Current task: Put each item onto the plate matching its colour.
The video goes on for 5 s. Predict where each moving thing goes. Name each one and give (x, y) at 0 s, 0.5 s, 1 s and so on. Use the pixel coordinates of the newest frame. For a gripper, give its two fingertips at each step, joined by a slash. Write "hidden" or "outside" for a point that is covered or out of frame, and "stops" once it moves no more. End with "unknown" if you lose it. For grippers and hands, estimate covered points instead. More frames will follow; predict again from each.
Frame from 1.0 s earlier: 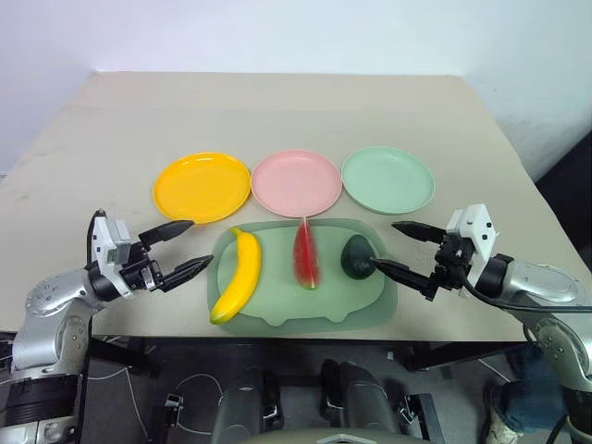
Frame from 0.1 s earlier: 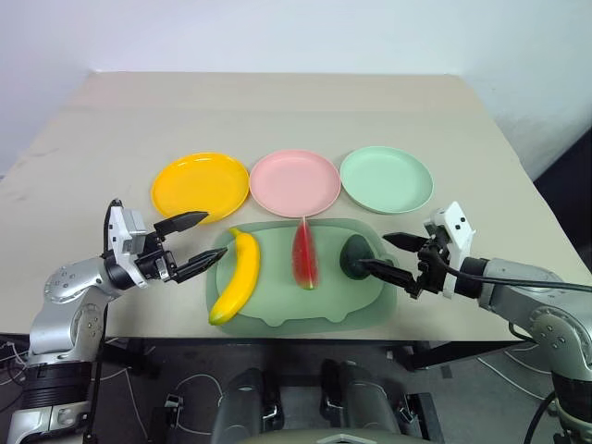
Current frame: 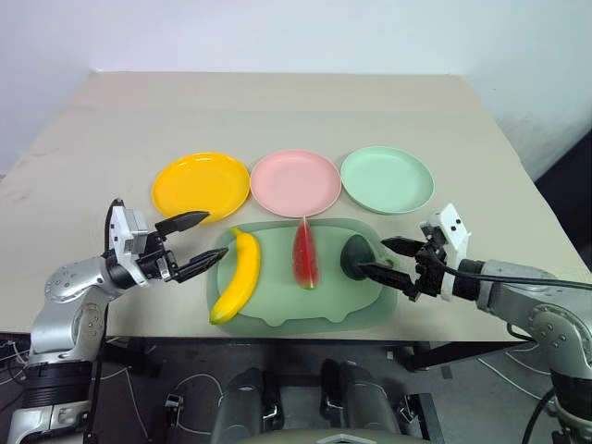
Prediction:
dark green avocado: (357, 257) (356, 252) (352, 243) (377, 176) (377, 173) (376, 171) (372, 173) (385, 173) (397, 174) stops
red watermelon slice: (305, 255) (305, 255) (305, 255) (302, 255) (301, 256) (299, 256) (298, 256) (299, 256) (299, 256) (296, 249) (287, 211)
yellow banana: (240, 277) (240, 277) (240, 277) (237, 278) (235, 279) (234, 280) (232, 280) stops
left gripper: (210, 214)/(228, 249) (215, 214)/(232, 249) (215, 214)/(232, 249) (211, 214)/(230, 248) (212, 212)/(232, 246) (213, 210)/(233, 245) (214, 207)/(235, 241) stops
right gripper: (380, 241)/(356, 265) (368, 245)/(342, 262) (363, 241)/(340, 257) (389, 178)/(364, 191) (373, 185)/(346, 198) (356, 193)/(328, 206) (335, 209)/(308, 220) (322, 223)/(300, 238) (309, 238)/(292, 256) (302, 239)/(287, 258) (293, 206)/(278, 220)

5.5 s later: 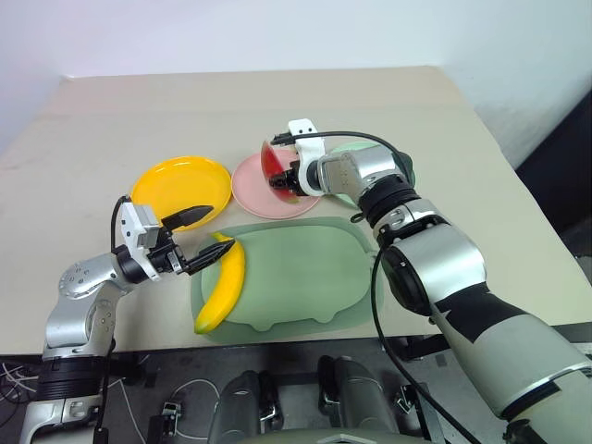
dark green avocado: (398, 171) (400, 172) (402, 174) (404, 175) (407, 176) (411, 177) stops
yellow banana: (226, 284) (227, 283) (228, 282) (230, 281) (232, 280) (235, 279) (219, 245) (196, 202) (187, 173) (196, 178) (214, 175)
left gripper: (214, 207)/(235, 241) (213, 205)/(235, 238) (213, 201)/(236, 235) (217, 210)/(241, 240) (224, 226)/(252, 251) (232, 242)/(263, 262) (222, 221)/(245, 232) (208, 195)/(223, 196) (204, 176)/(212, 169) (197, 169)/(205, 165) (189, 175)/(194, 170)
right gripper: (285, 173)/(269, 181) (306, 173)/(283, 187) (331, 168)/(302, 185) (348, 181)/(319, 204) (348, 193)/(321, 221) (348, 205)/(323, 238) (345, 210)/(320, 242) (338, 210)/(314, 243) stops

